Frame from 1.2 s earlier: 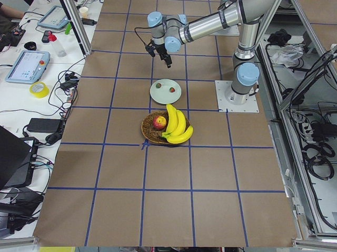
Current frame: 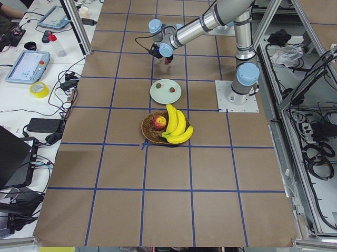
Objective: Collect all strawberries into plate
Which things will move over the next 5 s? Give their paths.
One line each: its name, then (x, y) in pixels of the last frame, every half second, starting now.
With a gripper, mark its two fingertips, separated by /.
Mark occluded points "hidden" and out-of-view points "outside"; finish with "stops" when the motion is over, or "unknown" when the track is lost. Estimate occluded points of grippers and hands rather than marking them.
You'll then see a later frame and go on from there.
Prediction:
small red strawberry: (167, 62) (167, 63) (166, 63) (166, 65) (168, 72) (170, 78) (168, 83) (166, 88) (166, 93) (166, 96) (166, 96)
robot's left gripper: (171, 62)/(163, 58) (169, 61)/(165, 59) (167, 63)/(164, 61) (167, 66)/(164, 64) (167, 72)/(165, 70) (171, 80)/(169, 77) (170, 86)/(169, 84) (167, 90)/(166, 87) (167, 91)/(164, 84) (165, 85)/(160, 77) (159, 67)/(155, 58)

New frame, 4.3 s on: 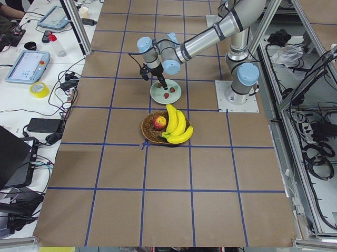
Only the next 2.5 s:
robot's left gripper: (167, 89)/(162, 81) (161, 74)/(157, 66) (158, 61)/(154, 52) (158, 52)/(156, 43) (157, 41)/(157, 31) (161, 38)/(162, 27)

